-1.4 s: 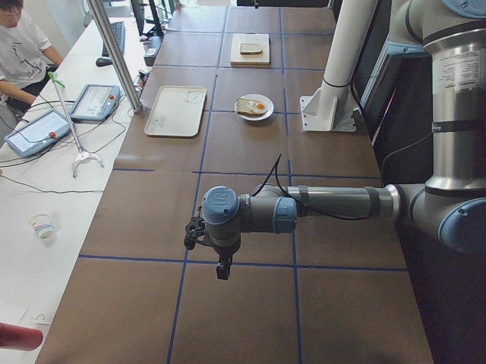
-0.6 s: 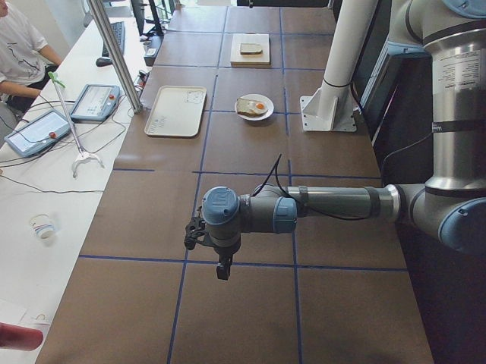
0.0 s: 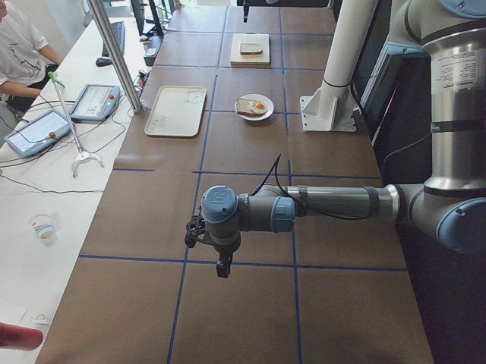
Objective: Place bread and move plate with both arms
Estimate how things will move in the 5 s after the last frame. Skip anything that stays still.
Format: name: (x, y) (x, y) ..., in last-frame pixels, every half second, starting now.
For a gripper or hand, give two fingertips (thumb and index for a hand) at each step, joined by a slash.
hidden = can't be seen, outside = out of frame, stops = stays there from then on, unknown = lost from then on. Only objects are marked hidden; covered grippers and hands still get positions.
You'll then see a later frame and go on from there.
plain bread slice: (251, 49) (251, 49) (251, 49) (251, 49) (251, 49) (251, 49) (252, 50) (252, 50) (252, 51) (250, 53) (244, 65)
robot's right gripper: (247, 24)/(247, 20) (249, 40)/(249, 37) (253, 47)/(253, 43) (255, 48)/(255, 45) (257, 48)/(257, 45) (257, 49)/(257, 47) (257, 49)/(257, 48) (257, 49)/(257, 49) (257, 48)/(257, 48) (255, 48)/(255, 47) (243, 52)/(243, 52)

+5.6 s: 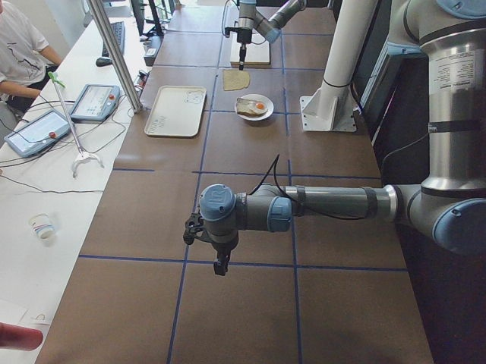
plain bread slice: (236, 80) (243, 90) (249, 98) (251, 100) stops
robot's left gripper: (225, 270)/(232, 243) (225, 270)/(232, 243) (225, 270)/(232, 243) (225, 270)/(232, 243) (224, 269)/(232, 243) (224, 269)/(232, 243) (224, 269)/(231, 242) (208, 260)/(219, 235) (188, 244)/(202, 221) (191, 236)/(204, 213) (208, 200)/(216, 178)
robot's right gripper: (242, 72)/(242, 72) (250, 87)/(250, 87) (256, 92)/(256, 92) (257, 93)/(257, 93) (259, 96)/(259, 96) (261, 99)/(261, 99) (256, 97)/(256, 95) (236, 75)/(237, 70) (231, 45)/(229, 39) (244, 20)/(240, 14) (250, 13)/(247, 6)

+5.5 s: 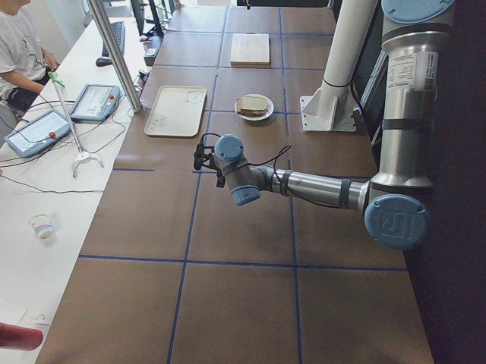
plain bread slice: (253, 103) (253, 103) (253, 103) (252, 103) (252, 103) (252, 102) (251, 100) (234, 97) (212, 94) (180, 100) (169, 103)
white round plate: (254, 107) (254, 107) (254, 107) (254, 107) (254, 107) (254, 106) (253, 104) (236, 101) (216, 98) (184, 104) (172, 107)
bread slice with fried egg: (251, 107) (251, 107) (251, 107) (251, 107) (251, 107) (251, 106) (250, 104) (233, 102) (212, 100) (180, 105) (169, 108)
robot's left gripper: (225, 173)/(227, 152) (237, 147)/(236, 128) (257, 127)/(255, 110) (260, 122)/(259, 112) (260, 122)/(259, 116) (259, 119)/(259, 118) (258, 112)/(258, 111) (251, 107)/(251, 106) (232, 106)/(231, 105) (198, 111)/(197, 110) (183, 113)/(182, 112)

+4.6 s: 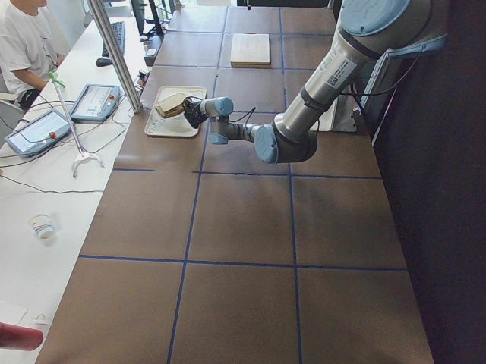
robot's left gripper: (191, 112)/(190, 112) (182, 113)/(182, 112) (186, 116)/(181, 108) (200, 122)/(192, 106) (192, 154)/(191, 135) (174, 200)/(182, 180) (157, 243)/(173, 223) (182, 251)/(194, 226) (212, 267)/(219, 240) (219, 271)/(226, 244) (219, 271)/(226, 244)

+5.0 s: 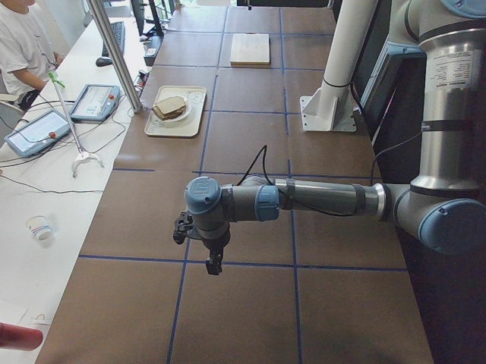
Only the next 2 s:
human hand on the left: outside (49, 79)/(52, 83) (55, 56)/(60, 59) (54, 58)/(58, 61) (50, 68)/(53, 72)

